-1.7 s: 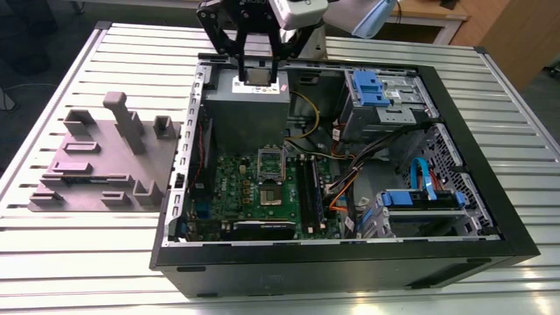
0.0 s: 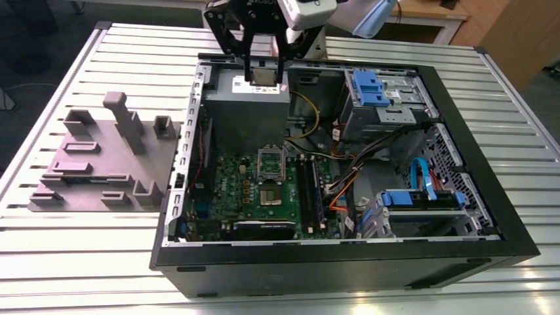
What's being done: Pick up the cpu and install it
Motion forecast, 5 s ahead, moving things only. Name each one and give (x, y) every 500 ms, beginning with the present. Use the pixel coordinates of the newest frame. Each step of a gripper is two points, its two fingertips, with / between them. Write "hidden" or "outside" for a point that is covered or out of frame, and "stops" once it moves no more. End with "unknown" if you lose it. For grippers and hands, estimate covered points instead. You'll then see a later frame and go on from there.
square silver CPU chip: (263, 78) (265, 78) (266, 79) (267, 79) (268, 80) (268, 80) (268, 80) (268, 81) (268, 81) (273, 81) (276, 81)
gripper: (279, 82)/(252, 81) (280, 82)/(254, 81) (282, 82)/(255, 81) (283, 82)/(256, 82) (283, 84)/(256, 83) (283, 84)/(256, 83) (283, 84)/(256, 84) (283, 85)/(256, 84) (284, 85)/(258, 84) (290, 85)/(263, 84) (291, 85)/(264, 84)

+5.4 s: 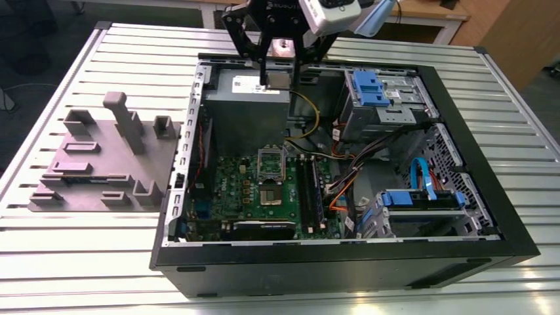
square silver CPU chip: (278, 81) (282, 81) (284, 81) (286, 81) (287, 81) (289, 81) stops
gripper: (294, 85)/(267, 84) (297, 85)/(271, 84) (299, 85)/(272, 84) (301, 85)/(275, 84) (303, 85)/(276, 84) stops

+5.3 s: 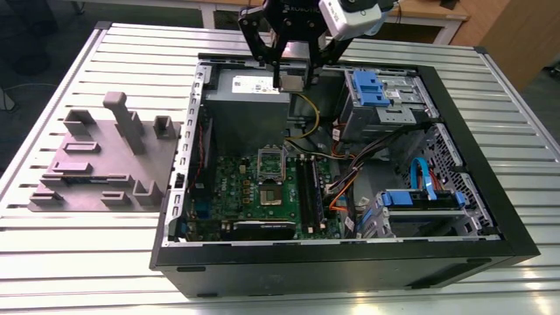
square silver CPU chip: (291, 84) (291, 85) (291, 86) (291, 88) (291, 89) (291, 89) (291, 90) (291, 90) (290, 91) (290, 95) (289, 102)
gripper: (306, 87)/(279, 86) (306, 88)/(279, 87) (306, 89)/(279, 89) (306, 92)/(279, 91) (306, 92)/(279, 91) (305, 93)/(279, 92) (305, 94)/(279, 93) (305, 94)/(279, 93) (305, 94)/(279, 93) (305, 99)/(279, 98) (305, 107)/(278, 106)

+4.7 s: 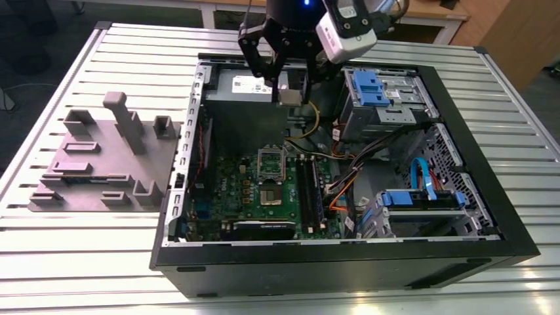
square silver CPU chip: (290, 97) (288, 104) (287, 112) (286, 119) (284, 126) (284, 132) (284, 134) (283, 137) (283, 139) (283, 141) (283, 144)
gripper: (305, 102)/(278, 101) (304, 111)/(278, 110) (303, 117)/(277, 117) (300, 123)/(275, 123) (299, 130)/(273, 129) (299, 138)/(273, 137) (299, 139)/(273, 138) (299, 139)/(273, 139) (299, 139)/(273, 139) (298, 140)/(273, 140) (298, 145)/(273, 145)

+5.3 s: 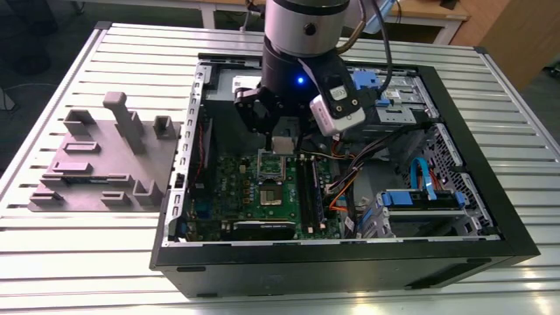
square silver CPU chip: (283, 145) (282, 149) (282, 153) (281, 158) (281, 163) (281, 168) (280, 172) (280, 175) (279, 178) (279, 180) (279, 182)
gripper: (298, 149)/(273, 149) (297, 153)/(273, 153) (297, 157)/(272, 157) (296, 164)/(272, 164) (296, 168)/(272, 168) (295, 172)/(272, 172) (295, 176)/(272, 176) (294, 179)/(272, 179) (294, 182)/(271, 183) (293, 185)/(271, 186) (293, 187)/(271, 187)

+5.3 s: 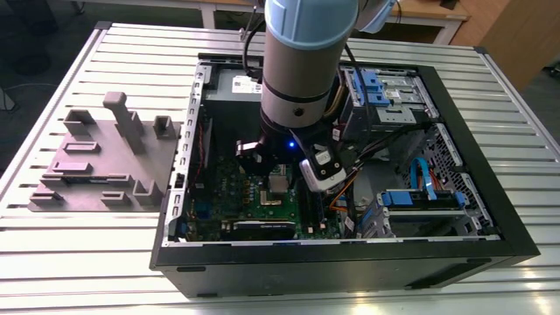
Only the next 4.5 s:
square silver CPU chip: (278, 184) (277, 185) (275, 187) (274, 189) (273, 191) stops
gripper: (293, 187)/(271, 187) (293, 187)/(271, 187) (291, 188)/(269, 189) (289, 191)/(267, 192) (288, 194)/(266, 194) stops

